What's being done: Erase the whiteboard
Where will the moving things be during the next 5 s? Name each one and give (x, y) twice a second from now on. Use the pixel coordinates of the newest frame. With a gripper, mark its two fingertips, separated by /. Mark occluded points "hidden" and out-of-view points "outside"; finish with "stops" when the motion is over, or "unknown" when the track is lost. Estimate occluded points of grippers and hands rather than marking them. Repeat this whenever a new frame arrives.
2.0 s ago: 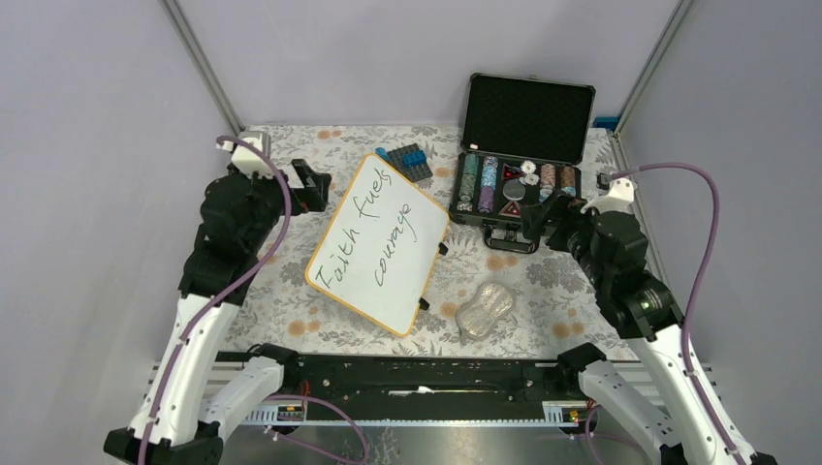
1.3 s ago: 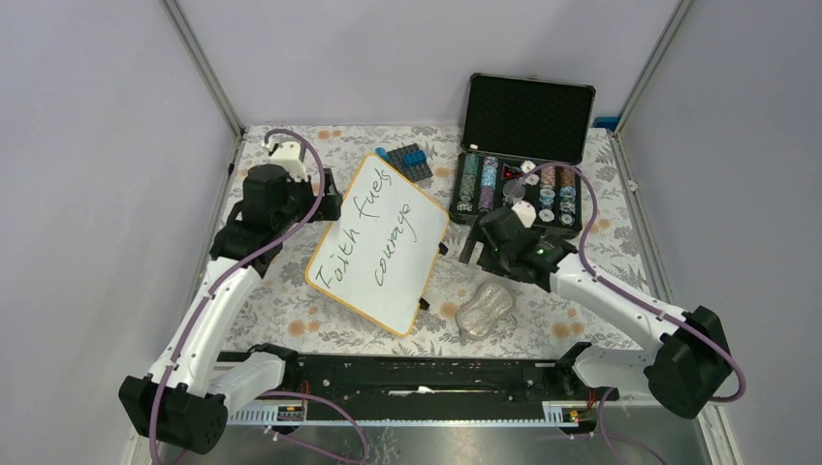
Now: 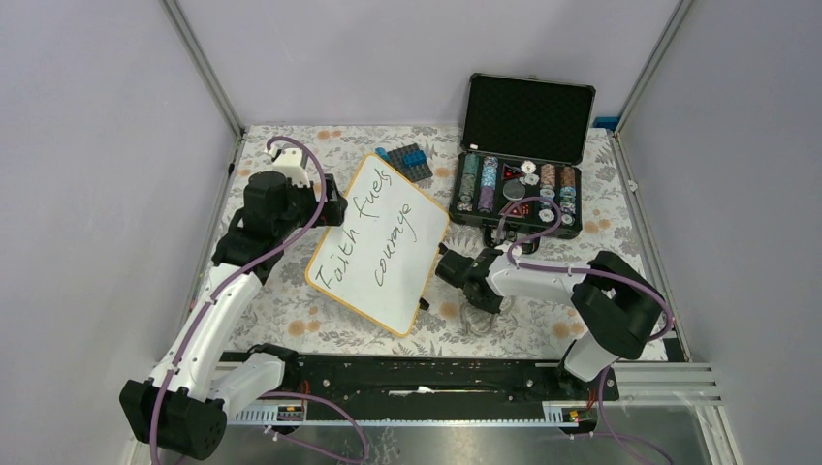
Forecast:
silver-grey sponge: (485, 310) (474, 297) (444, 263) (435, 226) (428, 213) (417, 213) (406, 213) (431, 219) (407, 215) (421, 220) (395, 231)
robot's left gripper: (305, 199)/(344, 200) (311, 199)/(348, 200) (323, 208)/(348, 208) (327, 215)/(343, 216) (333, 216)/(342, 216) stops
robot's right gripper: (486, 301)/(492, 303) (467, 282)/(468, 282) (435, 258)/(436, 258) (433, 224)/(434, 224) (422, 200)/(423, 199) (411, 208)/(412, 208) (397, 210)/(398, 210) (428, 214)/(429, 214) (394, 211)/(394, 211) (417, 214)/(417, 214) (387, 223)/(388, 223)

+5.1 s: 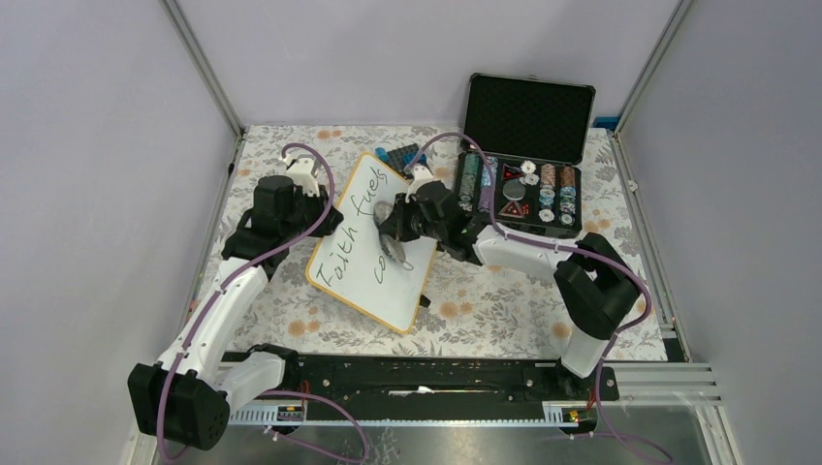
silver-grey sponge: (390, 232) (415, 242) (418, 251) (407, 261) (404, 268) (396, 268) (411, 283) (397, 271) (391, 264) (390, 271) (393, 286)
robot's right gripper: (382, 227)/(383, 227) (414, 237)/(415, 237) (404, 239)/(404, 239) (389, 248)/(390, 247) (412, 265)/(413, 265) (373, 256)/(374, 256) (410, 280)/(410, 279) (382, 258)/(382, 258) (388, 260)/(388, 259) (384, 267)/(385, 267) (382, 279)/(383, 279)

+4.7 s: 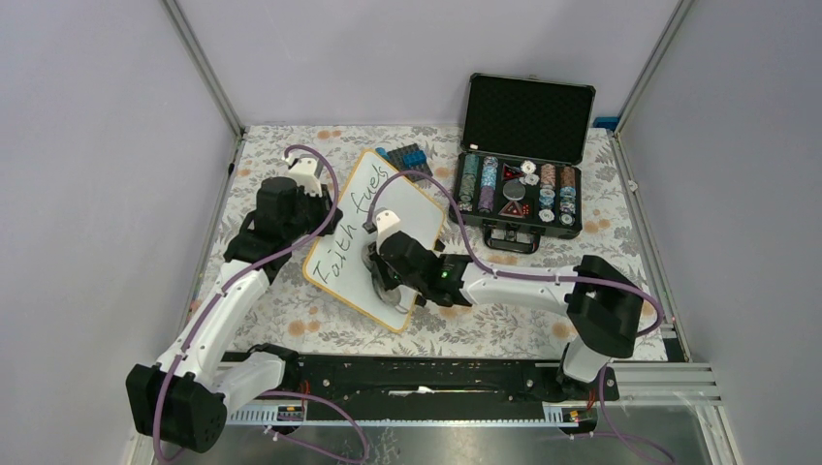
silver-grey sponge: (381, 274) (401, 295) (389, 290) (400, 287) (411, 288) (411, 290) (410, 291) (395, 283) (392, 273) (384, 256) (397, 249)
robot's right gripper: (373, 269)/(374, 269) (394, 291)/(395, 291) (381, 286)/(382, 286) (364, 271)/(365, 271) (405, 278)/(406, 278) (392, 286)/(393, 285) (412, 283)/(413, 283) (364, 272)/(364, 272) (401, 263)/(401, 263) (371, 243)/(372, 243) (400, 240)/(400, 240)

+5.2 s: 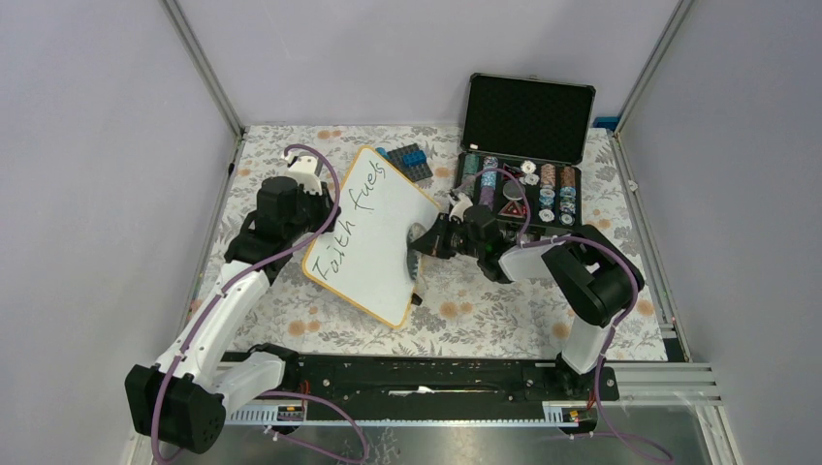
silver-grey sponge: (416, 253) (408, 258) (398, 268) (395, 269) (382, 272) (332, 278) (341, 283) (353, 292) (335, 282) (354, 292) (330, 279)
robot's left gripper: (333, 208)/(339, 208) (332, 210)/(346, 212) (310, 218)/(340, 212) (317, 230)/(329, 225) (326, 226)/(328, 226) stops
robot's right gripper: (412, 245)/(412, 245) (384, 253)/(384, 252) (390, 264)/(391, 263) (391, 263)/(392, 262) (376, 268)/(376, 267) (321, 278)/(322, 277) (337, 286)/(337, 285) (344, 294)/(345, 293) (326, 285)/(327, 284) (348, 292)/(349, 291) (328, 282)/(329, 281)

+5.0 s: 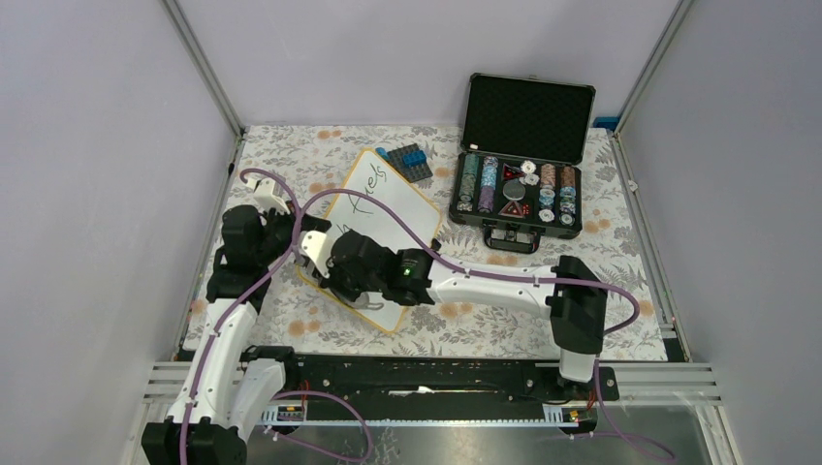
silver-grey sponge: (327, 277) (319, 267) (330, 265) (345, 256) (334, 265) (356, 277) (386, 279) (384, 279) (350, 245) (332, 246) (353, 239)
robot's left gripper: (327, 222)/(329, 222) (326, 222)/(329, 222) (326, 222)/(329, 222) (326, 222)/(329, 222) (326, 223)/(329, 223) (328, 221)/(332, 220) (329, 221)/(350, 216) (332, 206)/(340, 203) stops
robot's right gripper: (328, 281)/(328, 280) (318, 273)/(318, 272) (325, 268)/(325, 267) (342, 252)/(343, 251) (333, 262)/(334, 261) (362, 271)/(363, 270) (380, 276)/(380, 275) (378, 274)/(378, 273) (347, 235)/(348, 235) (322, 232)/(323, 232) (360, 225)/(360, 226)

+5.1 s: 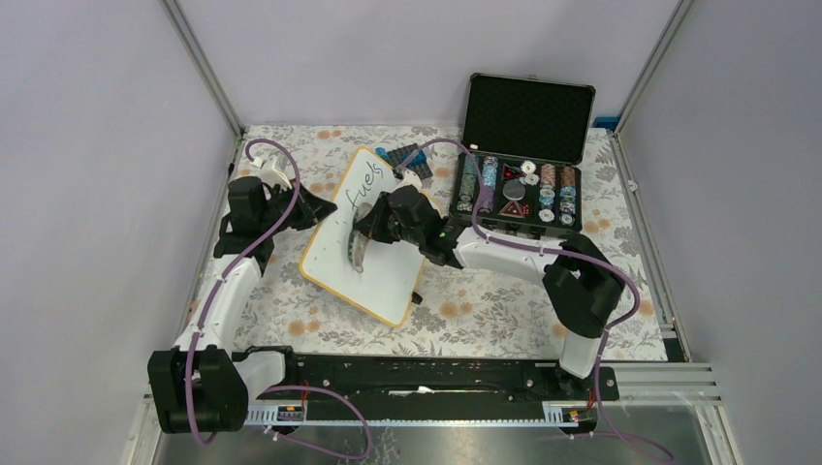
silver-grey sponge: (360, 236) (335, 239) (332, 245) (323, 255) (344, 256) (331, 259) (323, 275) (353, 287) (359, 287) (349, 282) (402, 282)
robot's right gripper: (358, 226)/(359, 226) (326, 231)/(327, 231) (360, 234)/(361, 234) (314, 247)/(314, 247) (352, 244)/(353, 244) (310, 261)/(311, 260) (309, 269)/(310, 268) (361, 285)/(362, 284) (335, 274)/(335, 274) (330, 273)/(331, 272) (403, 275)/(404, 274)

